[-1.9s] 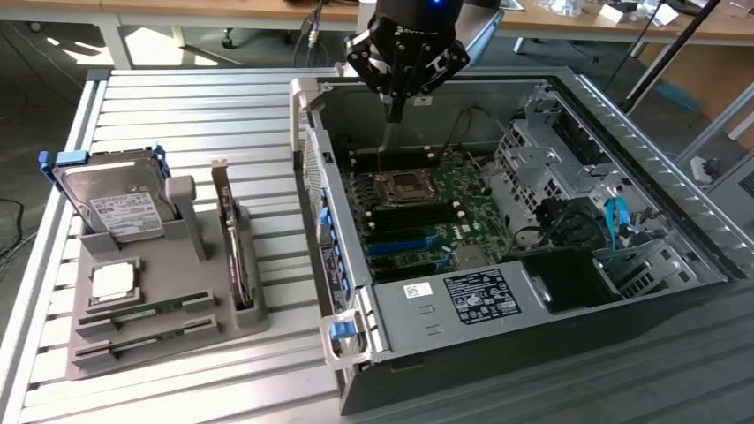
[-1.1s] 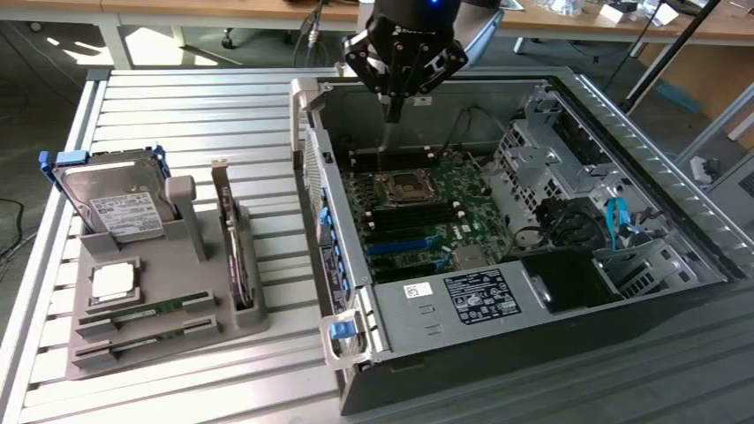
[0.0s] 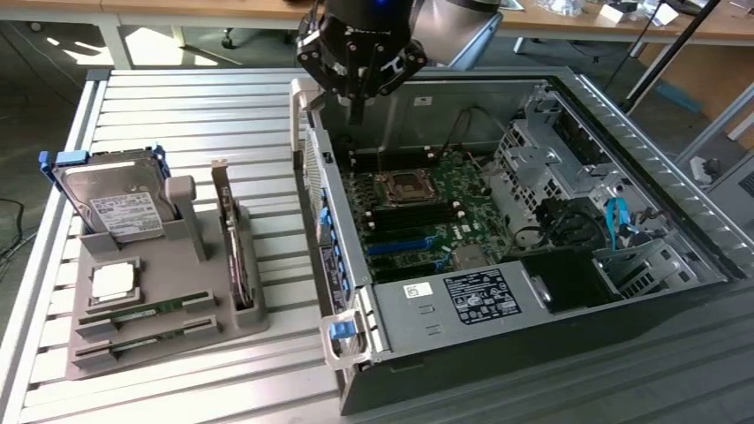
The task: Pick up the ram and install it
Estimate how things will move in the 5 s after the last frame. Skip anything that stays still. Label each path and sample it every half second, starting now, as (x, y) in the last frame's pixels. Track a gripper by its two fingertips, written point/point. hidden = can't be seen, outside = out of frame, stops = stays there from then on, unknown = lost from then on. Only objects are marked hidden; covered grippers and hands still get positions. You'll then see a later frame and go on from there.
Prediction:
black two-finger gripper: (351, 122)/(358, 122) (329, 124)/(337, 124) (307, 126)/(315, 126) (283, 128)/(291, 128) (255, 130)/(263, 130) (227, 132)/(236, 131) (199, 134)/(208, 133) (171, 135)/(180, 134) (152, 137)/(162, 135) (133, 138)/(143, 136) (128, 146)/(137, 145)

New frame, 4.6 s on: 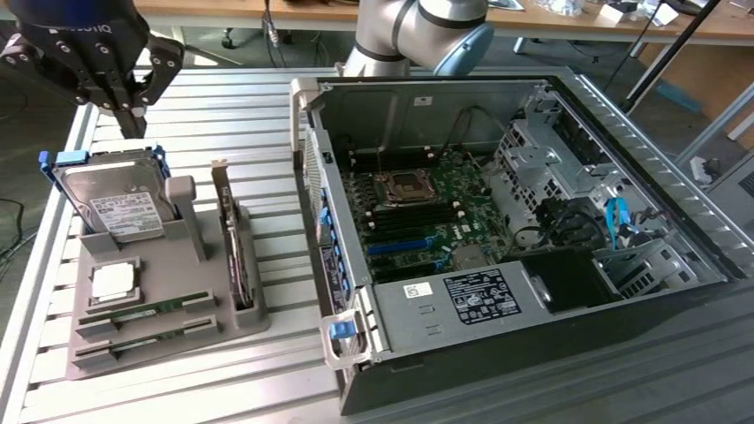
black two-finger gripper: (130, 138)/(139, 137) (127, 148)/(137, 147) (125, 158)/(135, 156) (123, 168)/(133, 166) (121, 177)/(130, 176) (118, 188)/(129, 186) (116, 198)/(127, 197) (115, 207)/(125, 206) (113, 216)/(124, 215) (111, 230)/(122, 229) (109, 245)/(119, 244)

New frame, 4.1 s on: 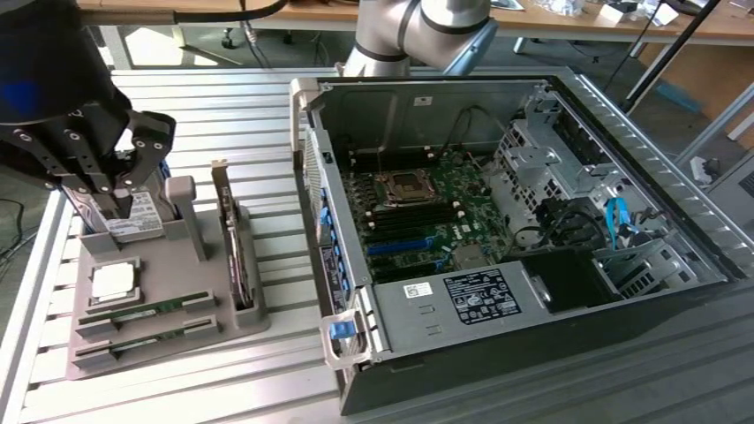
black two-finger gripper: (113, 218)/(124, 217) (111, 233)/(121, 232) (108, 248)/(119, 247) (106, 264)/(116, 261) (104, 271)/(115, 269) (104, 273)/(114, 271) (103, 275)/(114, 273) (103, 276)/(113, 275) (102, 277)/(113, 276) (104, 273)/(114, 272) (105, 268)/(116, 266)

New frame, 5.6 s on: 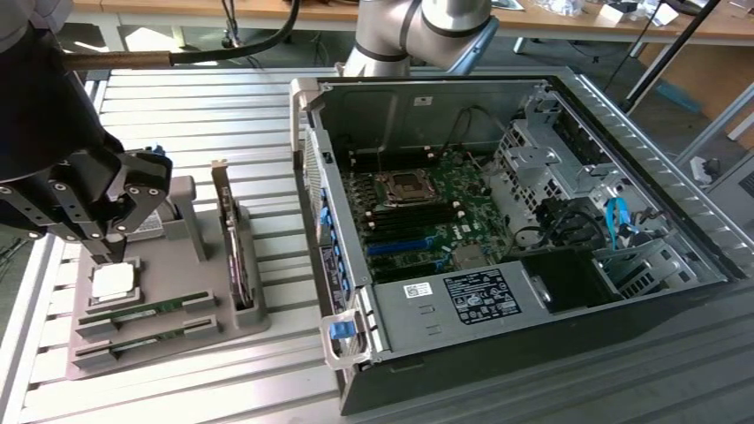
black two-finger gripper: (106, 261)/(117, 260) (107, 260)/(117, 259) (107, 259)/(118, 258) (107, 259)/(118, 258) (111, 266)/(122, 265) (116, 273)/(126, 271) (121, 279)/(131, 277) (126, 287)/(136, 285) (130, 293)/(139, 291) (134, 300)/(143, 298) (138, 306)/(147, 303)

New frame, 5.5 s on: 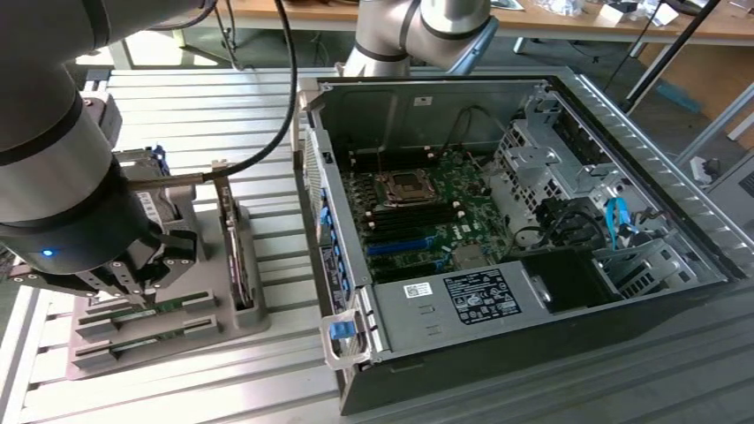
black two-finger gripper: (143, 311)/(151, 309) (146, 314)/(154, 312) (148, 318)/(157, 315) (151, 321)/(160, 319) (155, 327)/(163, 324) (158, 332)/(166, 329) (161, 336)/(168, 334) stops

